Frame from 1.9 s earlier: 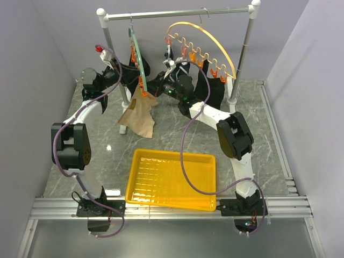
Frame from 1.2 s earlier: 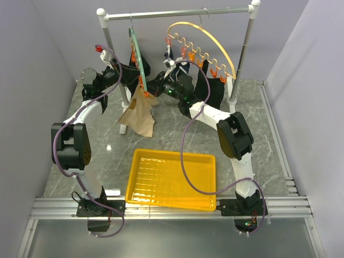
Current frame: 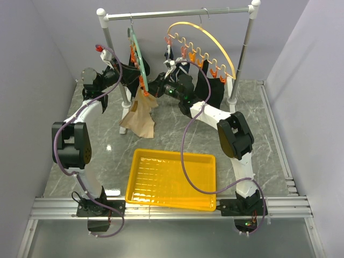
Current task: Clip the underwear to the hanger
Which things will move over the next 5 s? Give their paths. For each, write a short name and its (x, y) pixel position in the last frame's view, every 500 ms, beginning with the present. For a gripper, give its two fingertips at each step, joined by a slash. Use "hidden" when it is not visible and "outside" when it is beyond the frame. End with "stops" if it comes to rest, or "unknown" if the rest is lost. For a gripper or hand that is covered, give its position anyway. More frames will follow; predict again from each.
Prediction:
beige underwear: (139, 114) (139, 114) (139, 113) (139, 114) (140, 114) (141, 113) (142, 111) (143, 107) (143, 101) stops
green hanger with orange clips: (138, 60) (138, 60) (138, 60) (138, 60) (138, 60) (138, 60) (138, 59) (138, 56) (139, 51) (139, 51) (134, 57)
black underwear: (138, 73) (138, 73) (138, 73) (138, 73) (138, 73) (138, 73) (138, 74) (133, 76) (124, 78) stops
robot's left gripper: (142, 70)/(143, 71) (142, 70)/(143, 71) (142, 70)/(143, 71) (142, 70)/(143, 72) (142, 70)/(143, 72) (142, 70)/(143, 71) (142, 68)/(143, 70) (141, 65)/(143, 67) (140, 64)/(145, 68) (135, 64)/(141, 69) (129, 65)/(137, 72)
robot's right gripper: (141, 87)/(141, 87) (141, 86)/(141, 86) (140, 86)/(140, 86) (141, 86)/(141, 86) (140, 87)/(140, 87) (140, 86)/(140, 86) (140, 84)/(140, 84) (140, 81)/(140, 81) (141, 77)/(141, 77) (143, 75)/(143, 75) (147, 84)/(151, 82)

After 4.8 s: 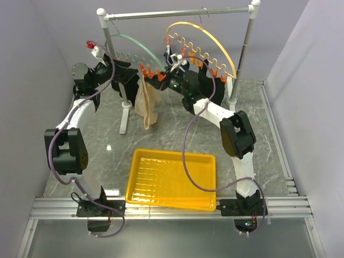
green hanger with orange clips: (138, 54) (130, 59) stops
black underwear: (125, 81) (120, 74) (118, 72) stops
robot's left gripper: (130, 64)/(137, 70) (128, 73)/(137, 82) (133, 89)/(139, 103) (143, 91)/(148, 104) (145, 92)/(147, 99) (146, 91)/(148, 98) (146, 91)/(148, 97) (147, 92)/(148, 96) (146, 88)/(149, 98) (148, 90)/(150, 95) (149, 90)/(150, 94)
robot's right gripper: (145, 78)/(147, 78) (149, 88)/(154, 86) (162, 85)/(168, 79) (160, 93)/(163, 83) (150, 92)/(151, 78) (147, 96)/(146, 82) (143, 96)/(142, 84) (141, 96)/(140, 86) (141, 94)/(139, 85) (141, 95)/(139, 84) (141, 92)/(140, 86)

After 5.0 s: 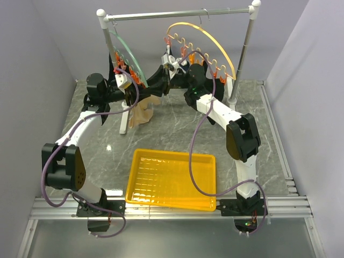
robot's right gripper: (141, 91)/(140, 86) (141, 90)/(141, 85) (142, 87)/(142, 84) (143, 86)/(143, 82) (144, 87)/(144, 81) (149, 89)/(149, 82) (148, 89)/(148, 83) (147, 88)/(147, 84) (146, 86)/(146, 83) (145, 87)/(145, 85) (145, 88)/(145, 82)

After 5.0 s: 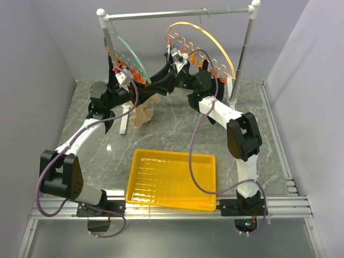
robot's left gripper: (153, 88)/(155, 91) (154, 88)/(155, 91) (138, 88)/(145, 96) (118, 112)/(130, 123) (124, 130)/(133, 141) (129, 124)/(139, 131) (130, 124)/(138, 129) (134, 124)/(137, 126) (135, 122)/(135, 122) (140, 114)/(140, 114) (149, 109)/(149, 109)

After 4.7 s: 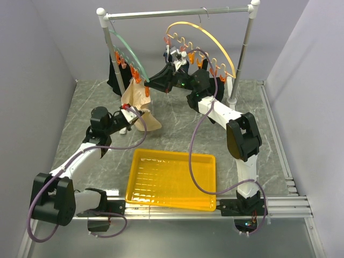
beige underwear: (140, 105) (146, 107) (149, 110) (149, 112) (150, 109) (151, 106) (151, 104) (152, 102) stops
black underwear: (119, 75) (119, 75) (119, 75) (119, 75) (119, 74) (119, 73) (120, 71) (120, 69) stops
robot's left gripper: (144, 112)/(144, 112) (153, 110)/(153, 110) (158, 121)/(158, 121) (157, 124)/(157, 124) (156, 111)/(156, 111) (156, 106)/(156, 106) (156, 103)/(156, 103) (157, 99)/(157, 99) stops

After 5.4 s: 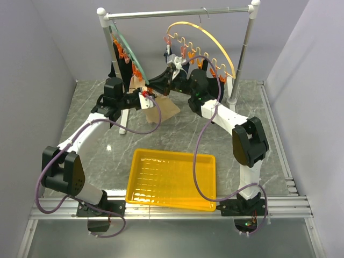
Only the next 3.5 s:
beige underwear: (154, 101) (155, 100) (158, 100) (157, 99) (156, 100) (154, 101) (147, 106) (136, 105)
green hanger with orange clips: (129, 55) (129, 54) (130, 54) (127, 54) (124, 55) (125, 56) (126, 60) (124, 61)
black underwear: (120, 68) (121, 67) (122, 66) (114, 66) (108, 67) (109, 68) (115, 67) (117, 70)
robot's left gripper: (157, 96)/(157, 96) (157, 94)/(157, 94) (158, 90)/(158, 90) (158, 92)/(158, 92) (158, 92)/(159, 97) (154, 89)/(158, 108) (130, 89)/(143, 103) (110, 93)/(127, 94)
robot's right gripper: (146, 84)/(146, 83) (146, 83)/(146, 83) (147, 83)/(147, 82) (147, 85)/(149, 81) (148, 87)/(153, 74) (153, 88)/(159, 75) (163, 96)/(168, 82) (181, 116)/(190, 100)

